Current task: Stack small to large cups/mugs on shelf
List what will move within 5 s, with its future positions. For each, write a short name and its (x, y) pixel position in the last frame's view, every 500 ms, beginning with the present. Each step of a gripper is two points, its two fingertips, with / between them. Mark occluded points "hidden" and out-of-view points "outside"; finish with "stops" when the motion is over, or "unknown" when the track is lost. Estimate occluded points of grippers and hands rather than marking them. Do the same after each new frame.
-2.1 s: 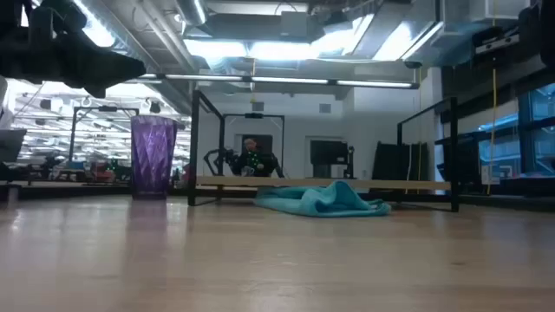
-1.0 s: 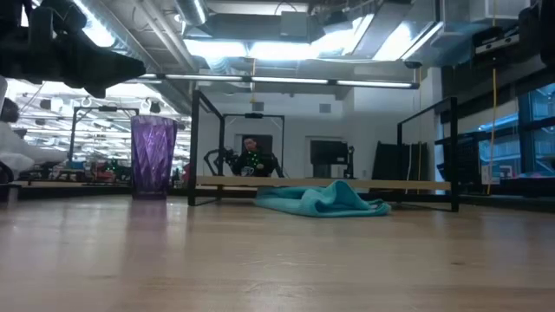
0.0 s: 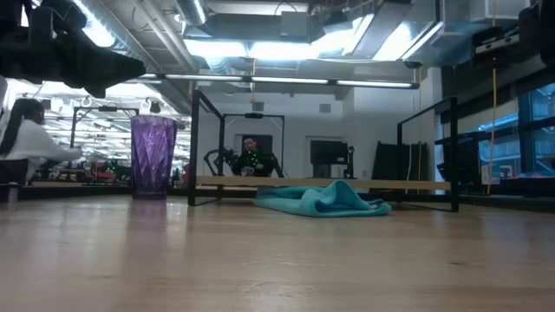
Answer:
robot's left gripper: (145, 69)/(142, 66) (145, 69)/(142, 66) (145, 69)/(142, 66) (145, 69)/(142, 66) (144, 47)/(141, 40) (142, 31)/(140, 22) outside (112, 22)/(116, 15) (117, 15)/(123, 11) (112, 17)/(119, 14) (166, 39)/(172, 36)

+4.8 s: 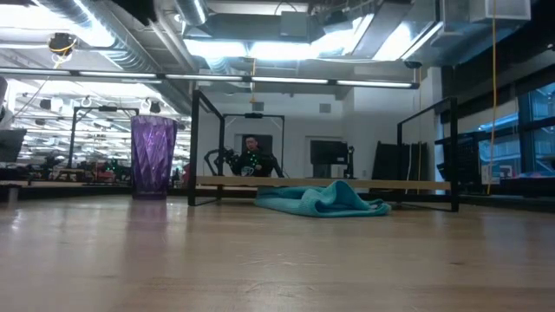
purple textured tumbler: (153, 156) (153, 156) (153, 156) (153, 156) (153, 156) (153, 156) (153, 148) (155, 133) (164, 117) (202, 91) (240, 64)
robot's left gripper: (152, 27)/(158, 24) (151, 69)/(157, 67) (138, 106)/(144, 104) (138, 111)/(144, 109) (140, 118)/(146, 116) (146, 126)/(151, 124) (143, 131)/(148, 129) (146, 130)/(146, 130) (153, 76)/(153, 76) (185, 16)/(185, 16) (229, 36)/(229, 36)

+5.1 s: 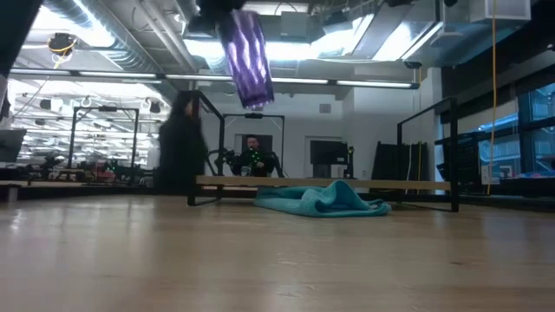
purple textured tumbler: (248, 59) (247, 90) (247, 106) (247, 119) (247, 129) stops
robot's left gripper: (232, 44)/(232, 44) (239, 73)/(239, 73) (232, 94)/(232, 94) (235, 102)/(235, 102) (240, 105)/(240, 105) (242, 105)/(243, 104) (240, 105)/(242, 103) (238, 42)/(240, 38) outside (188, 7)/(189, 3) (197, 15)/(198, 11)
robot's right gripper: outside/(392, 1) (394, 6)/(395, 7) (395, 8)/(396, 9) (395, 9)/(396, 9) (395, 9)/(396, 9) (395, 9)/(396, 9) (395, 9)/(396, 9) (395, 9)/(396, 9) (397, 15)/(398, 16) (463, 2)/(463, 4) outside

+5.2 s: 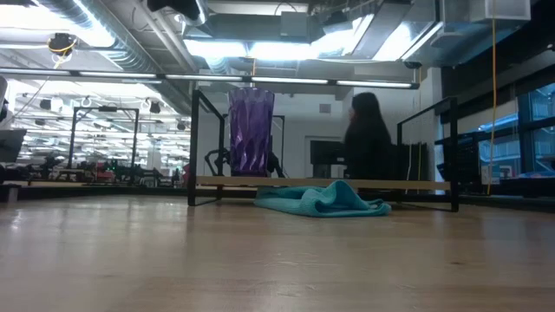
beige cup: hidden hidden hidden hidden hidden (499, 104) (413, 83) (333, 91) (314, 116) (312, 133) (314, 137)
robot's left gripper: (197, 18)/(198, 15) (197, 22)/(198, 19) (195, 24)/(196, 20) (195, 27)/(196, 23) (195, 27)/(196, 24) (197, 29)/(198, 25) (203, 53)/(205, 51) (193, 53)/(195, 50) stops
robot's right gripper: outside outside outside outside outside outside (411, 66)/(411, 67) (343, 87)/(343, 87) (326, 109)/(327, 109) (319, 120)/(319, 121) (321, 122)/(321, 122)

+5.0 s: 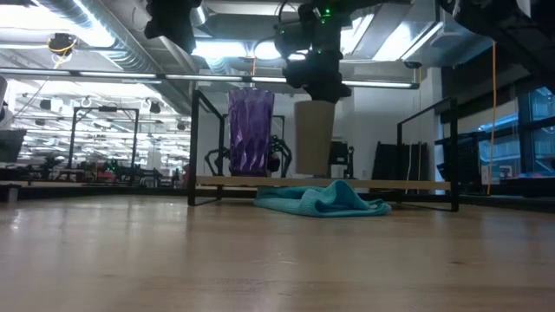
floral ceramic mug: hidden hidden hidden hidden hidden hidden hidden hidden hidden (8, 144) (47, 155)
robot's left gripper: (193, 52)/(195, 50) (193, 52)/(194, 50) (176, 47)/(177, 44) (91, 12)/(92, 4) outside outside outside outside outside outside (19, 145)/(24, 144)
robot's right gripper: (321, 122)/(321, 122) (316, 119)/(322, 120) (311, 83)/(317, 86) (314, 51)/(319, 55) stops

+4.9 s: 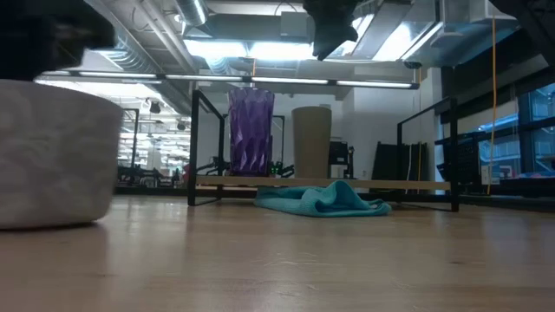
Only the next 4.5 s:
floral ceramic mug: (39, 154) (78, 159) (77, 159) (72, 159) (72, 159) (73, 159) (74, 158) (76, 158) stops
robot's left gripper: outside (43, 141)/(57, 138) (19, 115)/(35, 113) (29, 112)/(41, 109) (38, 112)/(50, 109) (48, 133)/(61, 130) (61, 136)/(73, 133) (60, 134)/(71, 131) (59, 128)/(70, 125) (57, 136)/(68, 133)
robot's right gripper: (315, 52)/(320, 56) (316, 53)/(320, 56) (316, 54)/(320, 57) (316, 54)/(320, 57) (316, 54)/(321, 58) (316, 54)/(321, 58) (319, 55)/(324, 59) (319, 55)/(324, 59) (319, 55)/(324, 59) (326, 57)/(330, 61)

